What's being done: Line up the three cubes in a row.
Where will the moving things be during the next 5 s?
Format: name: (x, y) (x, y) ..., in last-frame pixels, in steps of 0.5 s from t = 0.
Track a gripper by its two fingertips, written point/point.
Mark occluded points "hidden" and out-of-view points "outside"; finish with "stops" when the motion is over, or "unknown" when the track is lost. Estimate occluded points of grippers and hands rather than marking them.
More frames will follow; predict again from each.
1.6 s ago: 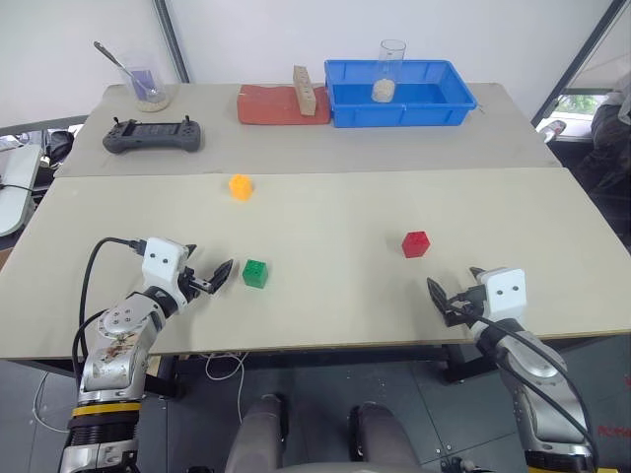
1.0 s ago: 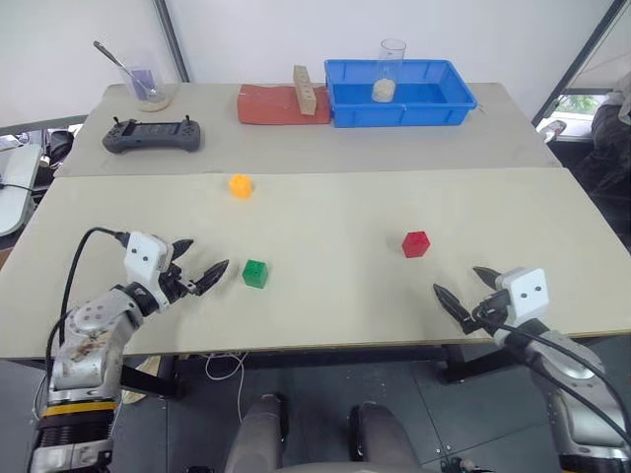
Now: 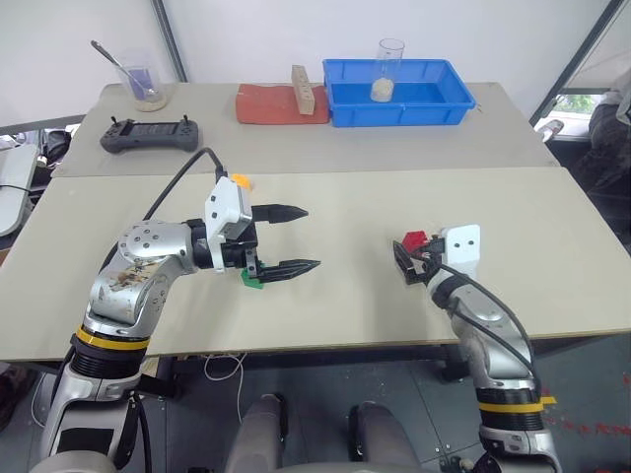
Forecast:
red cube: (415, 244) (392, 248) (370, 252) (357, 257) (357, 269) (359, 269) stops
green cube: (253, 275) (251, 275) (250, 275) (248, 275) (249, 275) (252, 273) (254, 267) (263, 246) (284, 243) (297, 258) (302, 256)
left gripper: (310, 213)/(321, 262) (295, 225)/(309, 274) (280, 238)/(296, 285) (268, 250)/(288, 297) (255, 256)/(281, 297) (219, 262)/(259, 281) (237, 256)/(274, 267) (252, 239)/(279, 248) (274, 237)/(298, 245) (285, 253)/(309, 257) (290, 252)/(314, 254)
right gripper: (393, 240)/(433, 235) (379, 250)/(404, 239) (364, 260)/(376, 244) (357, 270)/(360, 247) (361, 285)/(360, 245) (355, 290)/(358, 243) (349, 295)/(358, 247) (356, 284)/(369, 238) (361, 283)/(378, 239) (365, 286)/(385, 244) (368, 287)/(387, 245)

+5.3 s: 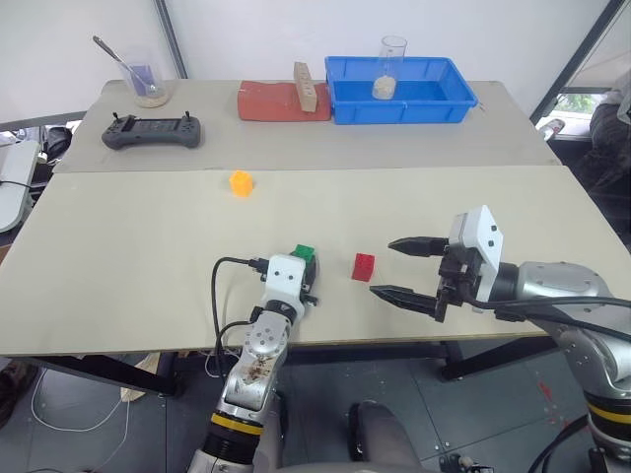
yellow cube: (241, 184) (241, 184) (241, 183) (238, 182) (240, 180) (241, 179) (239, 179) (240, 178) (256, 198) (255, 240) (250, 246)
left gripper: (291, 253)/(315, 255) (257, 234)/(286, 242) (223, 214)/(256, 228) (213, 200)/(247, 217) (216, 188)/(252, 195) (221, 178)/(255, 181) (228, 175)/(238, 172) (229, 173)/(239, 169) (246, 192)/(256, 193) (246, 234)/(252, 237) (220, 234)/(245, 254)
right gripper: (369, 288)/(387, 245) (360, 273)/(380, 229) (350, 258)/(372, 213) (335, 237)/(359, 191) (329, 223)/(356, 181) (332, 223)/(361, 185) (336, 226)/(366, 188) (336, 227)/(367, 189) (339, 229)/(368, 191) (341, 236)/(367, 196) (341, 236)/(367, 198)

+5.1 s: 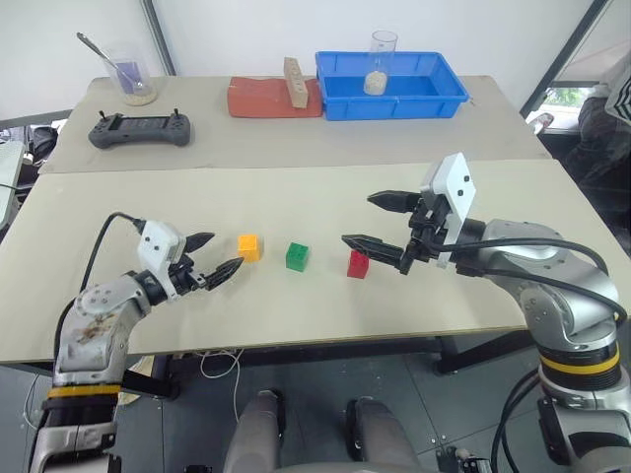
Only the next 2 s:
left gripper: (215, 234)/(244, 257) (229, 240)/(268, 251) (240, 244)/(263, 246) (236, 246)/(267, 251) (234, 249)/(274, 256)

